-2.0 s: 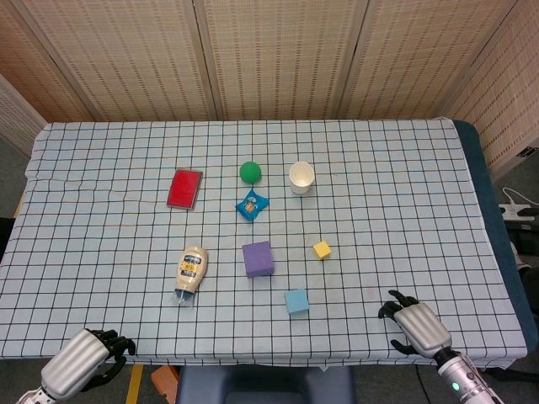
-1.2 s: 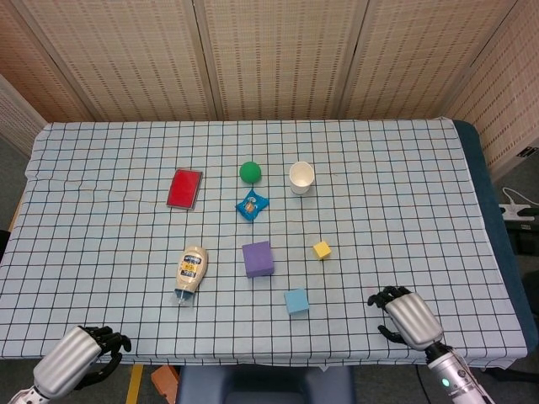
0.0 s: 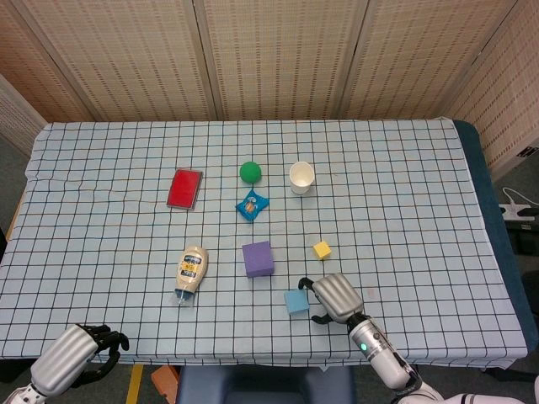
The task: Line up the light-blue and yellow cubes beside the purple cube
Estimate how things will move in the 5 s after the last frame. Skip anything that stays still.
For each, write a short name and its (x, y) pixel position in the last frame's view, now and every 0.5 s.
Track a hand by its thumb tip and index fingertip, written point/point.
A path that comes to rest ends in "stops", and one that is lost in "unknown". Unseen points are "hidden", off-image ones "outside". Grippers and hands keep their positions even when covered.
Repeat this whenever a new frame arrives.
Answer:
light-blue cube: (296, 302) (296, 308) (300, 293) (297, 278) (288, 267) (284, 263) (281, 262) (277, 263) (281, 258) (277, 259) (275, 259)
right robot hand: (312, 317)/(301, 288) (307, 319)/(299, 295) (309, 304)/(304, 280) (305, 289)/(301, 266) (295, 278)/(292, 255) (291, 274)/(289, 250) (289, 272)/(286, 249) (285, 274)/(281, 250) (288, 268)/(285, 245) (284, 269)/(282, 246) (282, 270)/(279, 247)

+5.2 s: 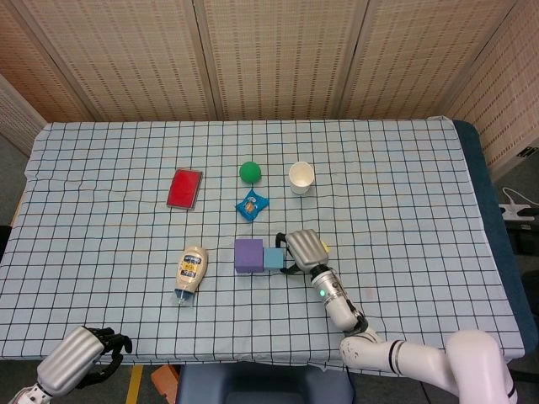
right robot hand: (281, 269)/(278, 247) (287, 268)/(283, 245) (290, 269)/(282, 240) (300, 274)/(296, 265) (300, 274)/(296, 268) (296, 273)/(291, 264) (293, 272)/(286, 263) (297, 268)/(289, 259) (296, 268)/(288, 259) (292, 269)/(283, 260) (291, 269)/(282, 259)

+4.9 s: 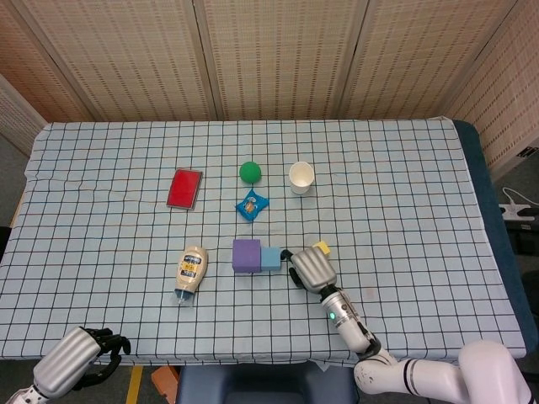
yellow cube: (321, 250) (321, 250) hidden (321, 250) (321, 250) (321, 252) (322, 258) (310, 260) (298, 260) (292, 258) (289, 258)
right robot hand: (291, 268)/(282, 258) (291, 269)/(283, 259) (300, 266)/(290, 250) (323, 262)/(313, 239) (332, 260)/(324, 237) (329, 263)/(322, 242) (328, 264)/(323, 249) (317, 267)/(312, 251) (303, 266)/(300, 250) (298, 264)/(295, 248) (294, 265)/(292, 249)

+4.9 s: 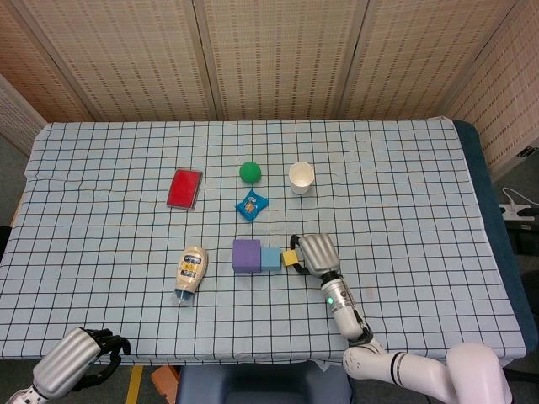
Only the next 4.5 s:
yellow cube: (290, 258) (285, 259) (286, 259) (286, 259) (286, 259) (286, 259) (284, 260) (282, 260) stops
right robot hand: (295, 264)/(292, 248) (291, 266)/(289, 250) (292, 266)/(289, 249) (294, 267)/(290, 247) (299, 266)/(295, 249) (302, 262)/(299, 259) (296, 263)/(292, 261) (296, 264)/(291, 262) (294, 264)/(290, 262) (305, 270)/(301, 264)

